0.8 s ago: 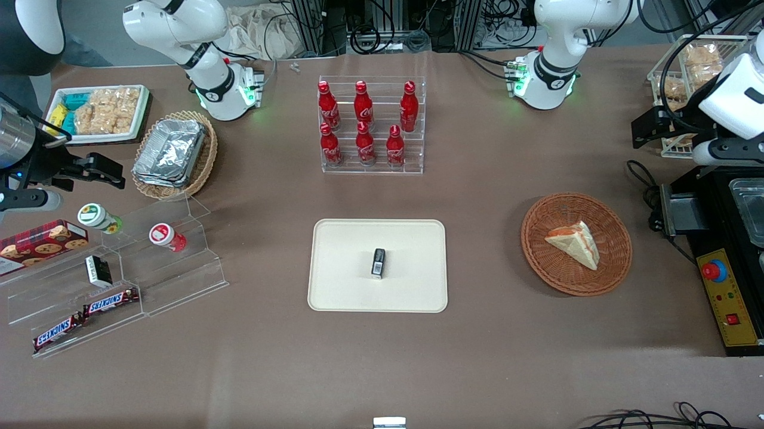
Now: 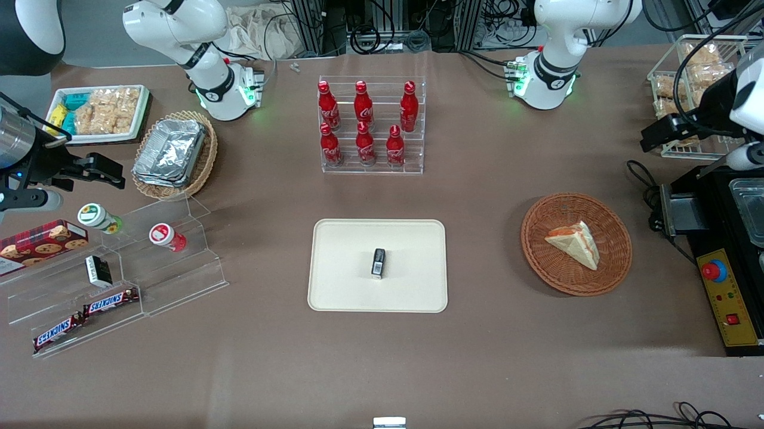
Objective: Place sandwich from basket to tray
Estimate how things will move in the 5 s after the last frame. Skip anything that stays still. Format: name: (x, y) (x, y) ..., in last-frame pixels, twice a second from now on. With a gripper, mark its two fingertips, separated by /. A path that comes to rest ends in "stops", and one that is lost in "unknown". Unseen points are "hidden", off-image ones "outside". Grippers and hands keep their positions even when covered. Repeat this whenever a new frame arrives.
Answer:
triangular sandwich: (575, 243) (575, 243) (575, 243) (575, 243) (575, 243) (575, 243) (584, 241) (591, 227) (576, 219) (486, 249) (435, 264)
gripper: (647, 155)/(696, 144) (626, 186)/(661, 160) (598, 215)/(621, 187) (584, 228)/(602, 201) (579, 246)/(595, 220) (572, 250)/(584, 230) (581, 245)/(587, 236) (608, 222)/(613, 216) (574, 214)/(582, 212) (482, 232)/(491, 232) (430, 253)/(438, 254)

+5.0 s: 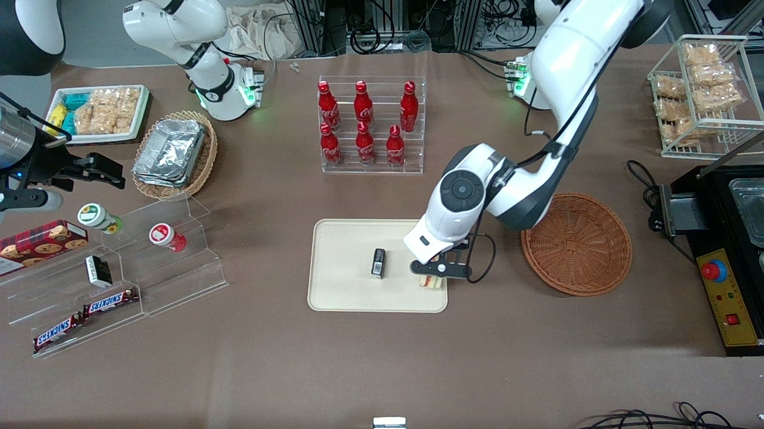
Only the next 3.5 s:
gripper: (430, 254)/(437, 254) (425, 261)/(432, 261) (417, 263)/(439, 264) (427, 268)/(465, 266) (486, 252)/(527, 246) (549, 218)/(593, 209) (584, 188)/(631, 181) (652, 176)/(700, 172)

